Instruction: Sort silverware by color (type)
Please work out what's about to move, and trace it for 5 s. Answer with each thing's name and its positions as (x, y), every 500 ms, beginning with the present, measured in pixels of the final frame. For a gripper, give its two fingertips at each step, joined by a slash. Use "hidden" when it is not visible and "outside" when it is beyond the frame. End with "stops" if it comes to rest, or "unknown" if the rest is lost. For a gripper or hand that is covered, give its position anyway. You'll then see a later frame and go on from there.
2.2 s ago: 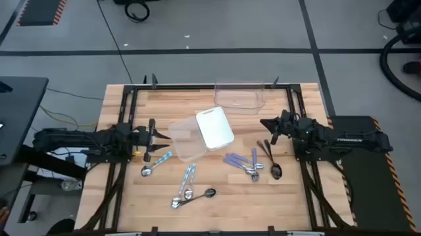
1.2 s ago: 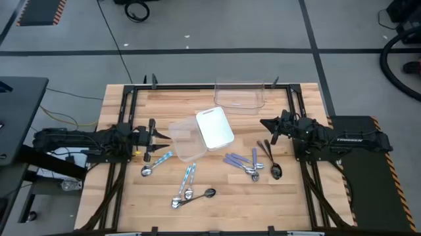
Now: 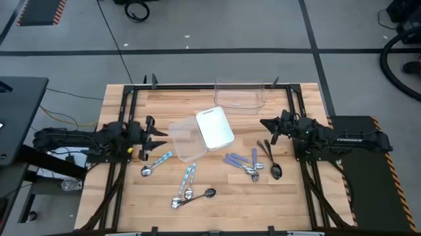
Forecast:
purple-handled spoon: (255, 165) (255, 165) (255, 165) (255, 165) (255, 165) (255, 165) (255, 165) (255, 164) (256, 163) (256, 161) (247, 148)
robot's left gripper: (168, 136)/(167, 142) (169, 137)/(168, 142) (167, 138)/(164, 143) (168, 136)/(167, 140) (169, 132)/(168, 137) (171, 126)/(172, 134) (171, 127)/(172, 135) (171, 133)/(171, 141) (172, 136)/(172, 143) stops
robot's right gripper: (260, 120)/(260, 120) (260, 120)/(260, 120) (264, 112)/(264, 112) (254, 122)/(254, 122) (250, 143)/(251, 142) (249, 155)/(251, 149) (255, 158)/(258, 154) (253, 158)/(259, 155) (253, 161)/(256, 159) (252, 156)/(254, 155) (244, 144)/(246, 143)

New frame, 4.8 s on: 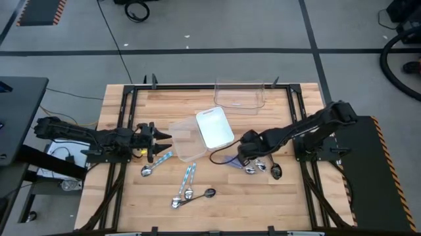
purple-handled spoon: (255, 157) (237, 136) (220, 127) (214, 126) stops
robot's left gripper: (172, 137)/(172, 145) (172, 138)/(172, 145) (172, 138)/(172, 144) (172, 138)/(172, 144) (172, 138)/(172, 144) (171, 131)/(172, 139) (169, 125)/(171, 133) (165, 118)/(169, 125) (161, 108)/(166, 115) (163, 109)/(167, 116) (167, 116)/(170, 123)
robot's right gripper: (249, 152)/(250, 151) (230, 132)/(231, 130) (211, 122)/(212, 120) (205, 121)/(206, 119) (211, 127)/(213, 124) (210, 129)/(214, 123) (214, 144)/(216, 137) (225, 158)/(226, 151) (237, 164)/(239, 157) (246, 162)/(248, 156) (247, 160)/(247, 157)

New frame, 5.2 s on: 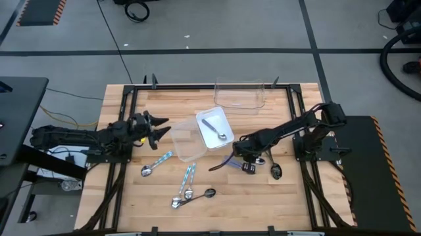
purple-handled spoon: (249, 157) (240, 151) (229, 143) (218, 131) (216, 128) (214, 128) (213, 132) stops
robot's left gripper: (169, 120)/(171, 127) (170, 122)/(172, 129) (170, 124)/(172, 131) (170, 124)/(172, 131) (170, 125)/(172, 131) (170, 126)/(172, 133) (169, 138)/(171, 144) (170, 142)/(173, 148) (176, 155)/(180, 161) (179, 165)/(184, 170) (185, 169)/(189, 174)
robot's right gripper: (246, 158)/(246, 156) (238, 154)/(238, 152) (223, 152)/(223, 150) (209, 132)/(210, 130) (212, 126)/(212, 124) (215, 125)/(217, 122) (213, 125)/(214, 120) (207, 127)/(207, 122) (215, 136)/(215, 130) (221, 152)/(221, 146) (223, 157)/(223, 151)

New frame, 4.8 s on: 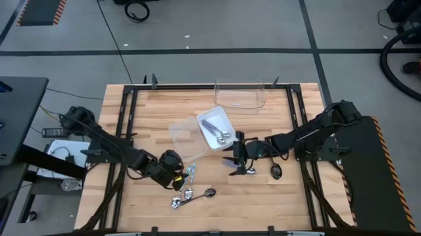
blue patterned spoon: (182, 188) (182, 188) (182, 188) (182, 188) (182, 187) (172, 184) (177, 182) (182, 158) (186, 141) (186, 132) (184, 136)
robot's left gripper: (184, 168)/(189, 175) (188, 170)/(191, 174) (185, 170)/(192, 174) (181, 181)/(188, 184) (179, 181)/(182, 183) (176, 179)/(177, 180) (182, 179)/(182, 179) (188, 152)/(189, 153) (191, 135)/(192, 136) (190, 127)/(192, 128) (186, 131)/(188, 132)
robot's right gripper: (223, 157)/(223, 150) (224, 157)/(223, 151) (223, 156)/(223, 150) (223, 158)/(222, 151) (223, 158)/(222, 151) (223, 158)/(222, 151) (224, 155)/(223, 150) (228, 150)/(227, 144) (228, 146)/(229, 140) (231, 147)/(231, 141) (232, 150)/(231, 145)

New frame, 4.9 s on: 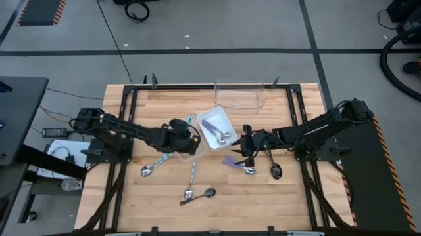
blue patterned spoon: (184, 134) (185, 141) stops
blue patterned spoon: (191, 182) (191, 182) (191, 182) (191, 182) (191, 182) (191, 182) (191, 182) (190, 182) (184, 179) (184, 172) (185, 164)
robot's left gripper: (187, 130)/(189, 131) (186, 136)/(188, 137) (184, 135)/(190, 137) (195, 153)/(199, 159) (193, 162)/(197, 167) (194, 168)/(199, 173) (191, 174)/(197, 178) (185, 182)/(190, 186) (182, 182)/(182, 182) (183, 176)/(184, 176) (188, 170)/(188, 171)
robot's right gripper: (231, 150)/(231, 145) (232, 152)/(232, 146) (233, 151)/(232, 146) (233, 144)/(233, 139) (233, 140)/(234, 135) (233, 139)/(234, 134) (231, 139)/(232, 134) stops

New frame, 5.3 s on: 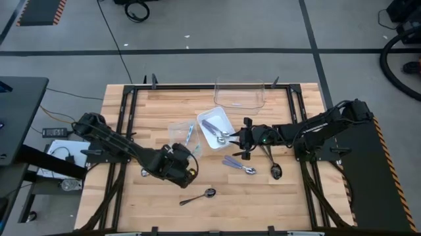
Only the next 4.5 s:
blue patterned spoon: (186, 160) (184, 146) (184, 139) (184, 137) (185, 138) (184, 141) stops
robot's left gripper: (188, 161)/(188, 161) (185, 148)/(185, 148) (184, 139)/(184, 139) (183, 136)/(183, 136) (182, 140)/(182, 140) (181, 145)/(181, 145) (180, 142)/(186, 145) (180, 145)/(186, 150) (193, 155)/(197, 163) (199, 167)/(202, 175)
robot's right gripper: (229, 141)/(230, 136) (230, 143)/(230, 138) (230, 147)/(230, 141) (230, 147)/(230, 142) (229, 149)/(229, 144) (228, 149)/(228, 144) (228, 149)/(228, 144) (230, 150)/(230, 144) (235, 158)/(234, 153) (236, 157)/(237, 152)

